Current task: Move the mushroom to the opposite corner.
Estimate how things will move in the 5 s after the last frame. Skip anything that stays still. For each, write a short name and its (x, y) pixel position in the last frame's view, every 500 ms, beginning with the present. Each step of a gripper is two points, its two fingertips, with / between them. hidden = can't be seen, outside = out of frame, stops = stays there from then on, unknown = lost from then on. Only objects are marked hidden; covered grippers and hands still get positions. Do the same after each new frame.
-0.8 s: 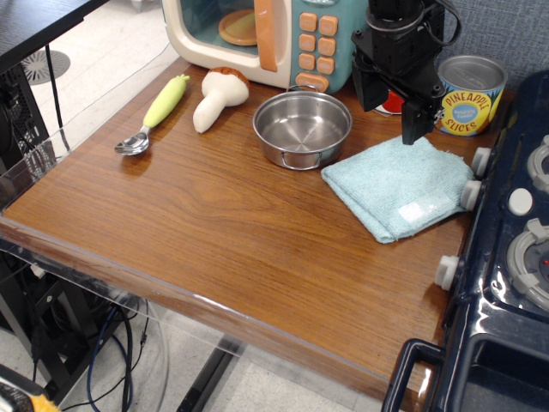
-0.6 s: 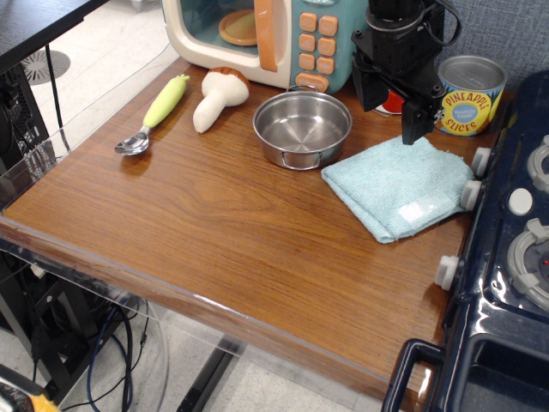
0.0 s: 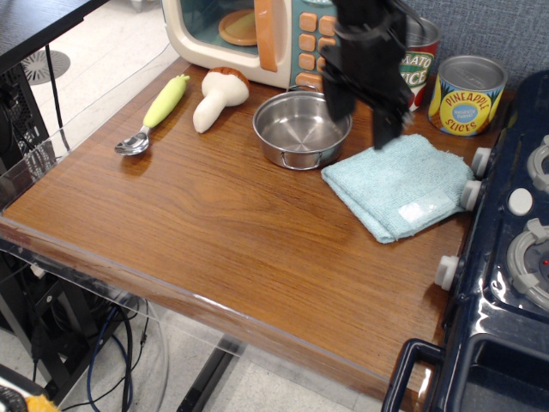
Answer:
white and brown plush mushroom: (220, 96) (220, 96) (220, 96) (219, 93) (218, 90) (217, 86) (238, 77) (273, 86) (346, 174) (384, 247) (388, 271)
black robot gripper: (338, 118)/(382, 147) (269, 80)/(317, 102) (218, 80)/(265, 94) (211, 88)/(250, 101) (204, 96)/(235, 107) (198, 105)/(220, 113) (217, 98)/(239, 106) (249, 107)/(272, 117) (306, 194)/(330, 211) (337, 263)/(359, 283) (341, 287)/(365, 309)

